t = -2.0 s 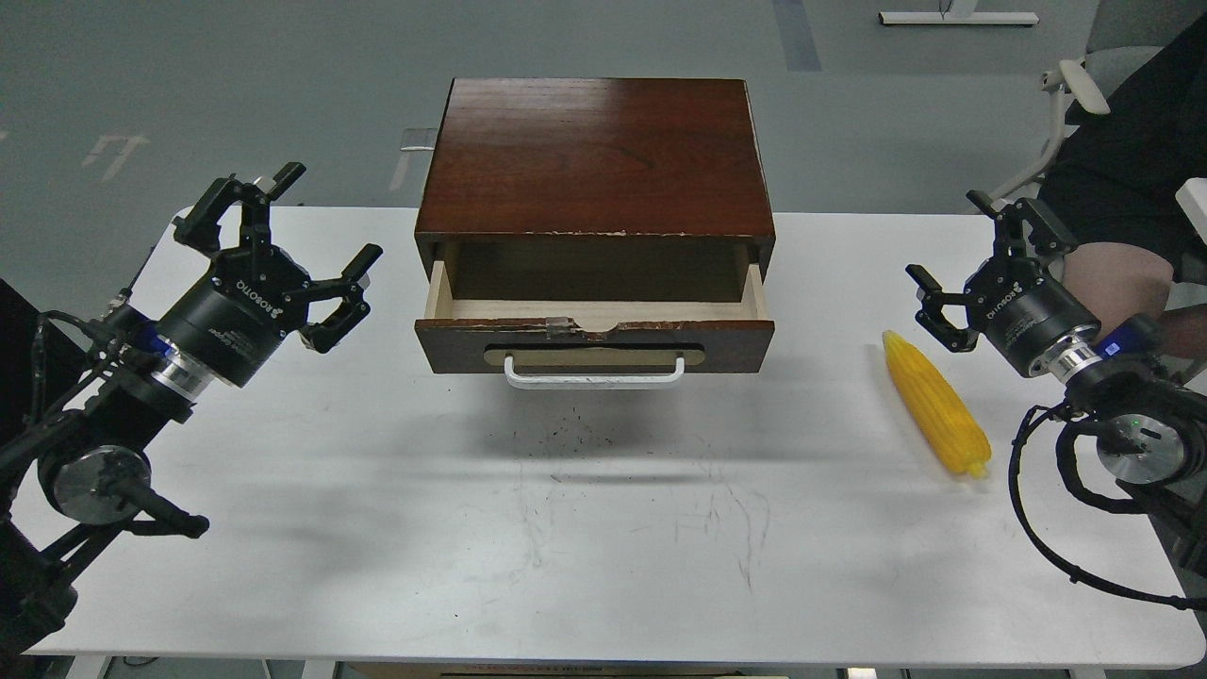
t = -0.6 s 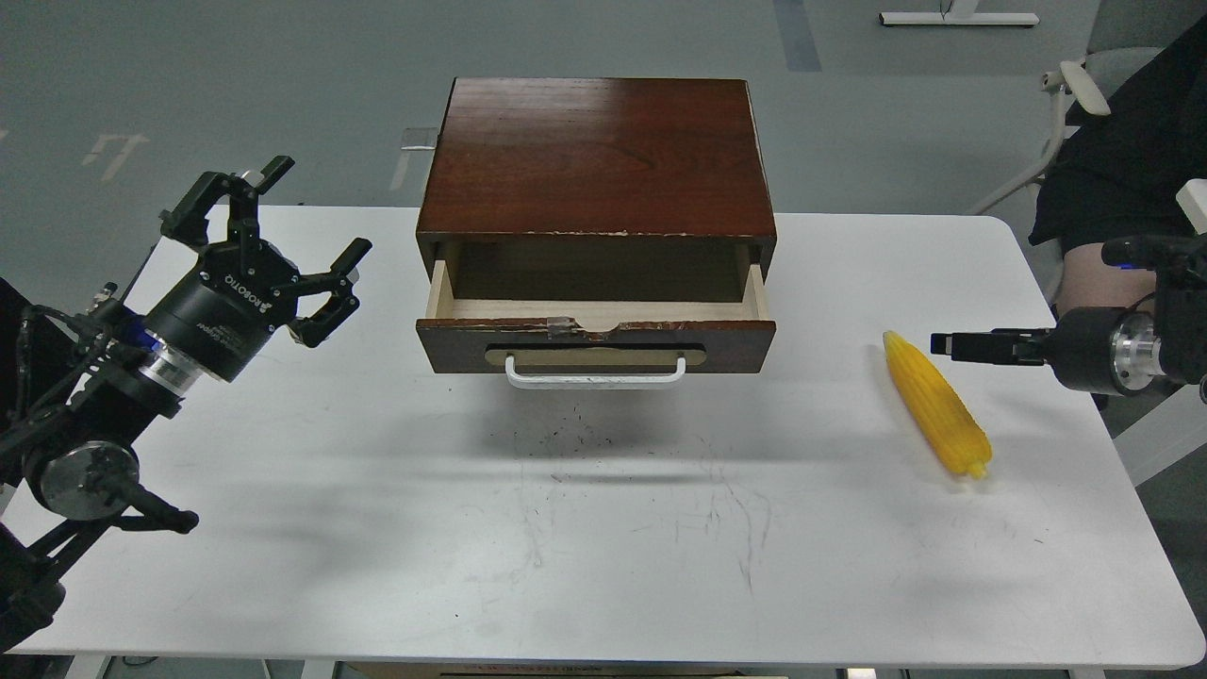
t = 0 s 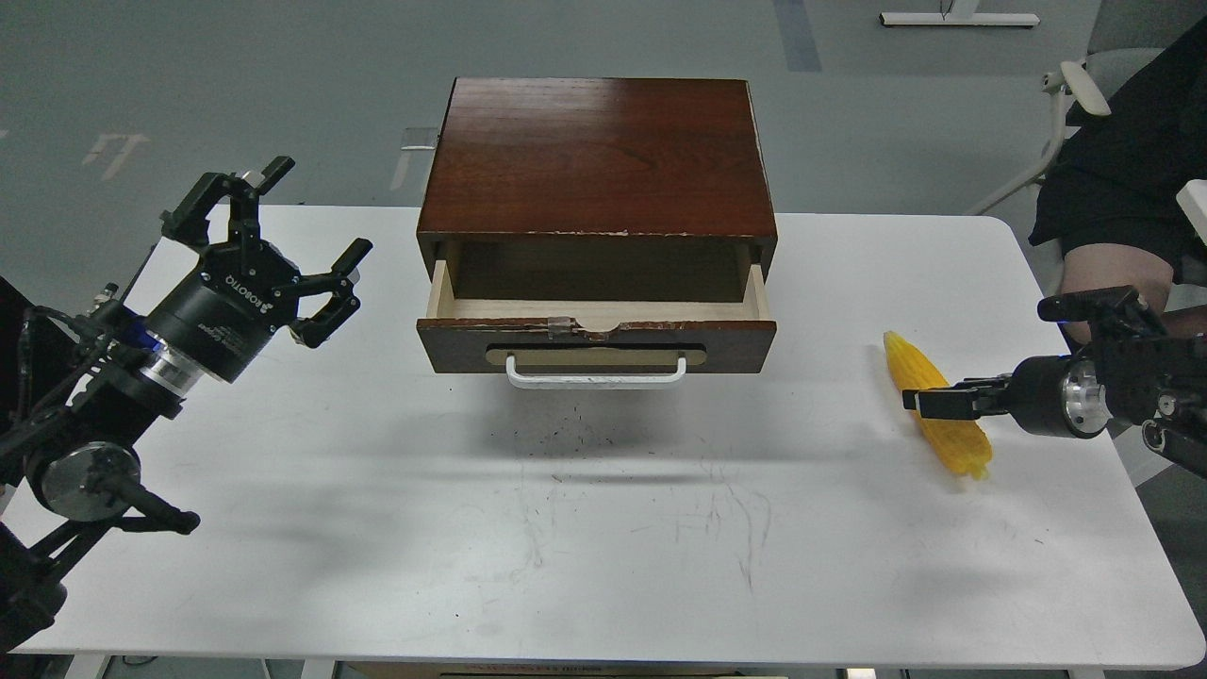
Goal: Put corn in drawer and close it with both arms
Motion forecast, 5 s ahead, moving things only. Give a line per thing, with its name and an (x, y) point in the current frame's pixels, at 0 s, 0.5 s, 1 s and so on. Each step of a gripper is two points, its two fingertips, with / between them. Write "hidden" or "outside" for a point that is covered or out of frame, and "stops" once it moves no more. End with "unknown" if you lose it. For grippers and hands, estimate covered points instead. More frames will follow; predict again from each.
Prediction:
yellow corn cob: (937, 404) (931, 389) (877, 336) (742, 280) (606, 223) (578, 242) (585, 277) (602, 276) (608, 265) stops
robot's left gripper: (285, 158)/(360, 233) (285, 158)/(360, 233) (282, 155)/(358, 229) (274, 147)/(352, 222) (268, 145)/(346, 220) (260, 144)/(338, 220) (261, 145)/(339, 221) (263, 146)/(341, 222) (271, 148)/(349, 223) (283, 155)/(360, 229) (263, 147)/(341, 222)
robot's right gripper: (913, 401)/(967, 393) (934, 412)/(939, 411) (900, 215)/(904, 214) (680, 145)/(684, 142) (614, 211)/(616, 205) (613, 273)/(618, 247) (610, 309)/(624, 238) (591, 227)/(626, 152) (797, 19)/(835, 55) (975, 117)/(937, 189) (958, 196)/(909, 262)

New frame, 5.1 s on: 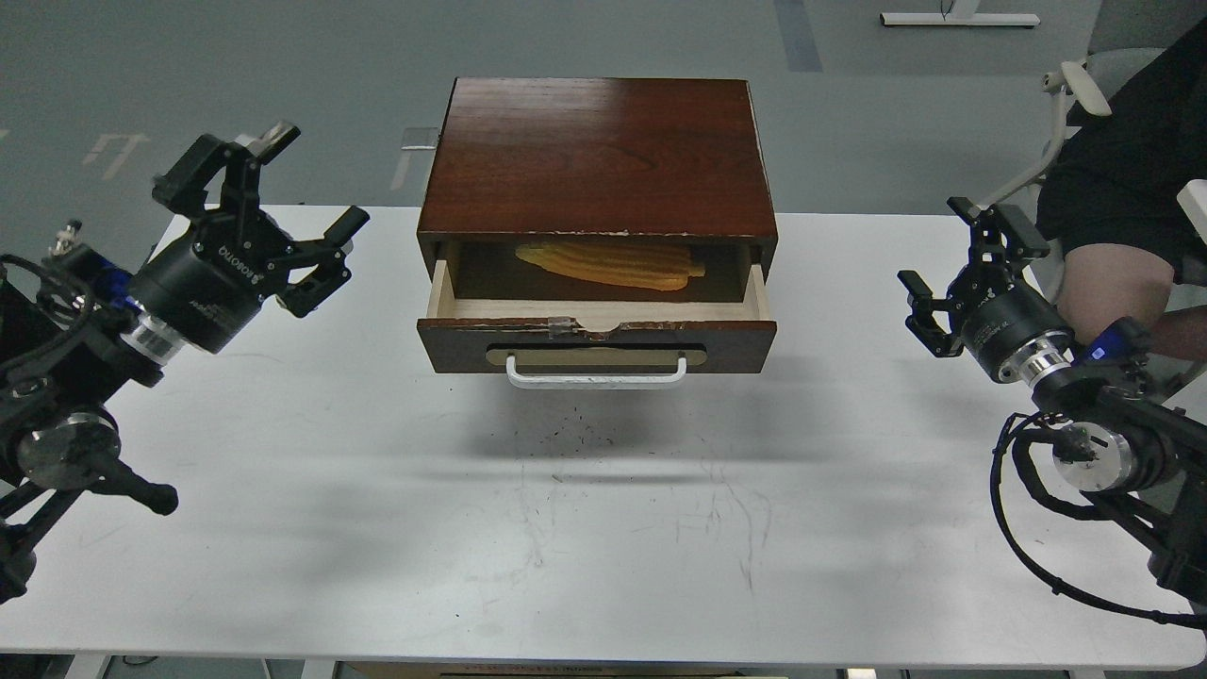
yellow corn cob: (609, 264) (609, 264) (609, 264) (609, 264) (609, 264) (609, 263) (609, 259) (607, 248) (607, 238) hidden hidden
wooden drawer with white handle: (594, 307) (594, 307) (594, 307) (594, 307) (594, 307) (594, 307) (592, 302) (590, 293) (591, 285) (593, 275) (594, 267)
robot's left gripper: (285, 129)/(354, 208) (571, 224)/(556, 234) (695, 426)/(692, 424) (650, 426)/(650, 426) (615, 404)/(615, 404) (607, 399)/(607, 399) (595, 386)/(595, 386) (584, 366)/(584, 366) (568, 354)/(568, 354) (556, 334)/(556, 334) (556, 314)/(556, 314)
robot's right gripper: (960, 205)/(912, 271) (956, 221)/(911, 286) (961, 222)/(916, 287) (968, 232)/(923, 298) (968, 237)/(923, 302) (968, 241)/(924, 306) (968, 242)/(923, 307) (968, 248)/(924, 312) stops

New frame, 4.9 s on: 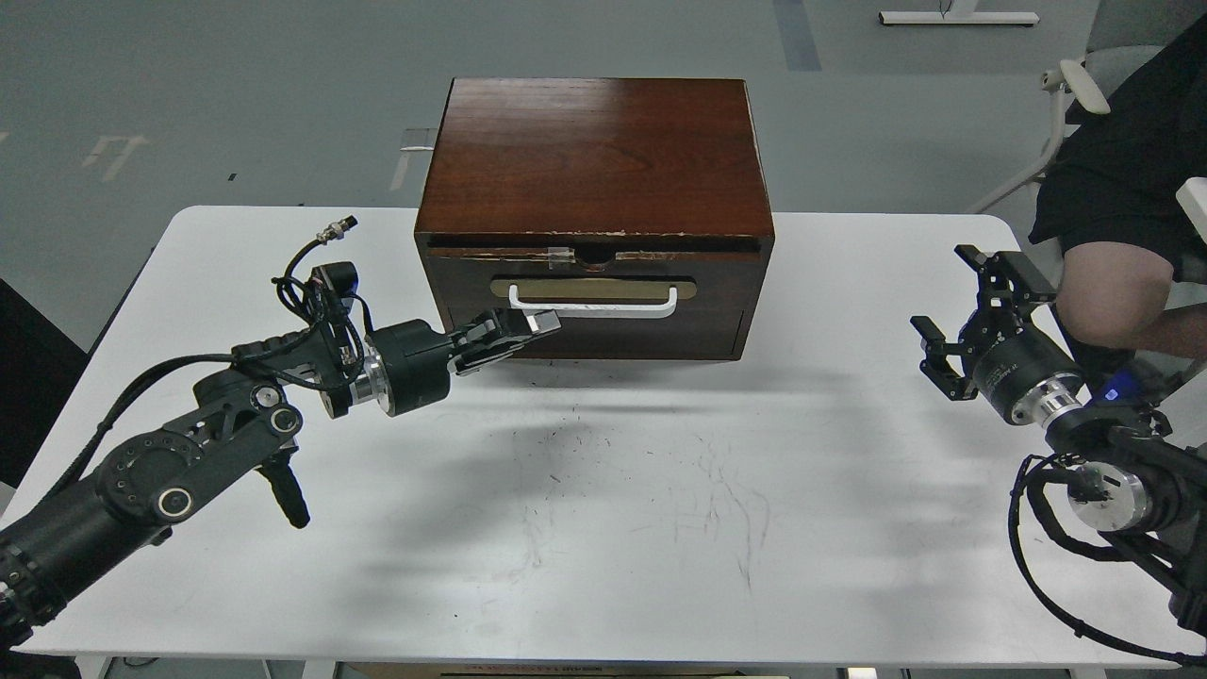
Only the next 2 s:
robot's left gripper: (558, 316)/(558, 316) (546, 303)/(546, 303) (544, 341)/(544, 341) (418, 176)/(442, 246) (278, 183)/(337, 253)

